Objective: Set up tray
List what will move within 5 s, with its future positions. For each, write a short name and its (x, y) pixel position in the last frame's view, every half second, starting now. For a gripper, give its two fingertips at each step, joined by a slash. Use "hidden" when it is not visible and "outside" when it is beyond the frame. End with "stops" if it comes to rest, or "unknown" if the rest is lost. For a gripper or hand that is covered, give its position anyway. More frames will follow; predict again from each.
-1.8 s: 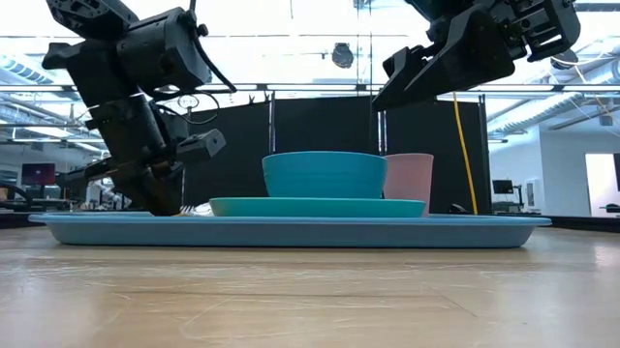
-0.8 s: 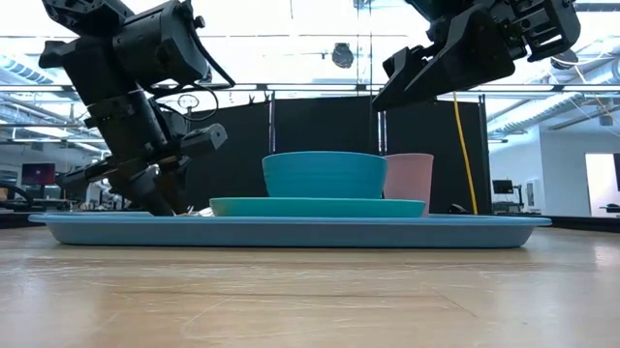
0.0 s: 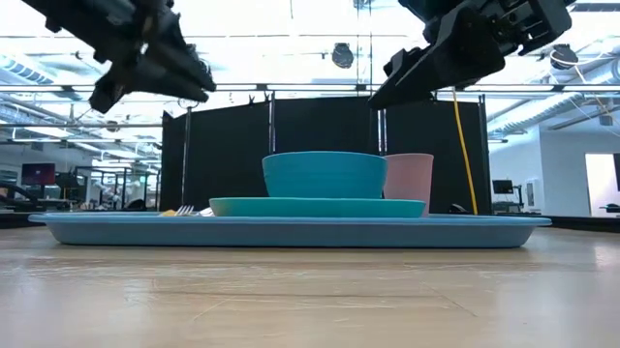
teal plate: (318, 209) (318, 209) (318, 209) (318, 209) (324, 209) (338, 210) (349, 210) stops
blue bowl: (325, 179) (325, 179) (325, 179) (325, 179) (329, 179) (341, 181) (351, 181) stops
robot's left gripper: (209, 98)/(215, 90) (184, 65)/(188, 54) (175, 55)/(177, 44) (171, 51)/(173, 40) (170, 53)/(172, 41) (170, 53)/(172, 41) (170, 53)/(172, 41) (169, 52)/(171, 41) (169, 52)/(171, 41) (146, 56)/(143, 42) outside
robot's right gripper: (388, 96)/(367, 109) (422, 143)/(409, 152) (440, 188)/(422, 189) (423, 216)/(407, 211) (416, 224)/(402, 218) (418, 224)/(412, 222) (427, 213)/(416, 211) (426, 203)/(412, 200) (392, 69)/(381, 77) (350, 58)/(338, 76) (363, 27)/(346, 50)

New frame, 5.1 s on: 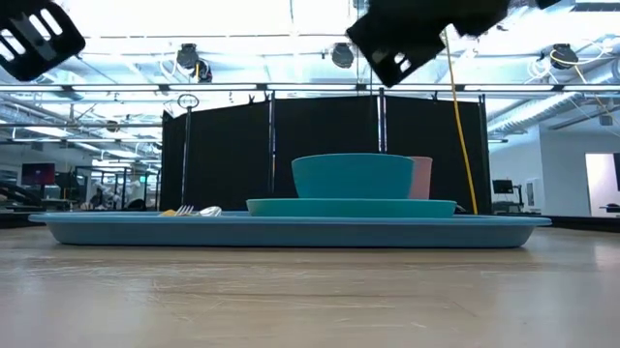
cream-handled knife: hidden hidden hidden hidden hidden hidden hidden (2, 284) hidden (8, 238) (62, 62)
robot's right gripper: (358, 19)/(343, 42) outside outside outside outside outside outside outside outside outside (45, 75)/(70, 76)

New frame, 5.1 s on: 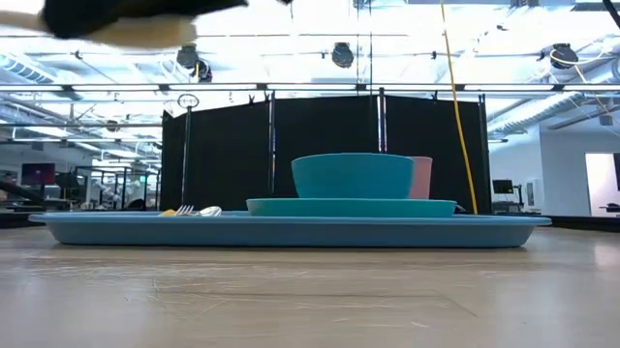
robot's right gripper: (73, 48)/(94, 50) (182, 2)/outside outside outside outside outside outside outside outside outside outside

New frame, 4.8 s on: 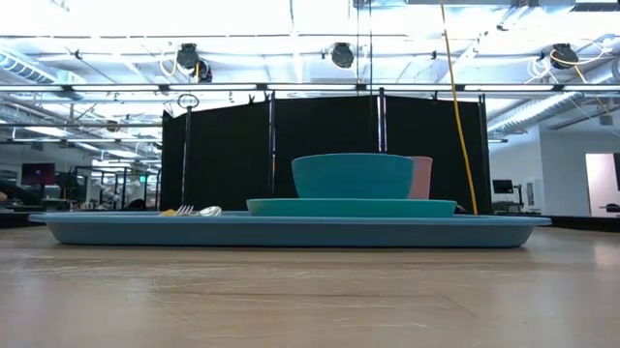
cream-handled knife: hidden (97, 66) (77, 275) (75, 274) (72, 274) (70, 274) (70, 274) (70, 274) (64, 273) (44, 249) (15, 151)
robot's right gripper: outside outside outside outside (240, 119)/(232, 129) (218, 176)/(202, 186) (189, 232)/(170, 226) (168, 259)/(152, 247) (136, 293)/(132, 283) (122, 277)/(123, 275) (32, 184)/(41, 193)

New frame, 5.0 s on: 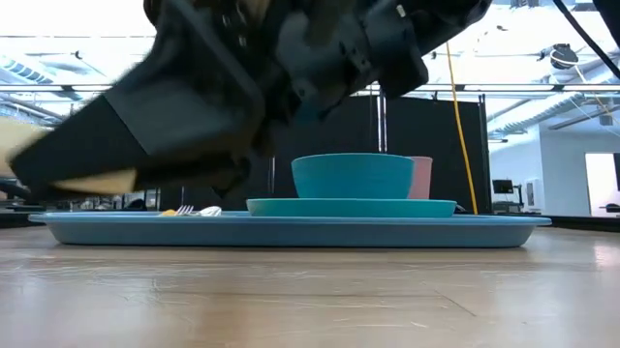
cream-handled knife: (15, 151) hidden hidden hidden (389, 3) (389, 3) hidden hidden hidden hidden (273, 6)
robot's right gripper: (32, 184)/(41, 193) outside outside/(208, 6) outside outside outside outside outside/(246, 22) (254, 13)/(254, 58) outside/(260, 15) outside/(263, 23)

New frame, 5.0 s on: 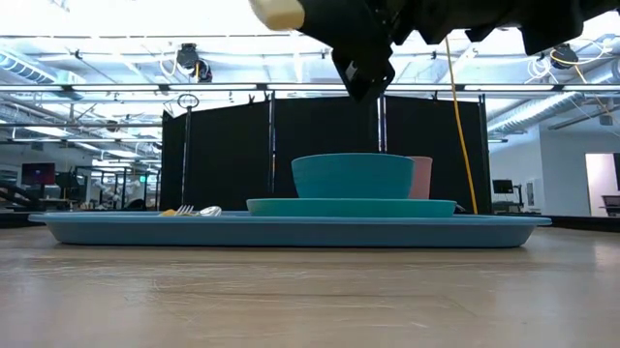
cream-handled knife: (273, 6) (284, 7) (294, 8) (299, 17) (289, 24) (283, 7) (250, 2) (210, 0) (207, 85) (192, 137) (164, 129)
robot's right gripper: outside/(263, 23) outside/(265, 36) outside/(266, 39) (270, 25)/(268, 41) (261, 24)/(260, 37) outside (237, 34)/(238, 44) outside/(192, 8) (168, 102)/(171, 112) (191, 155)/(195, 163) (152, 149)/(156, 157)

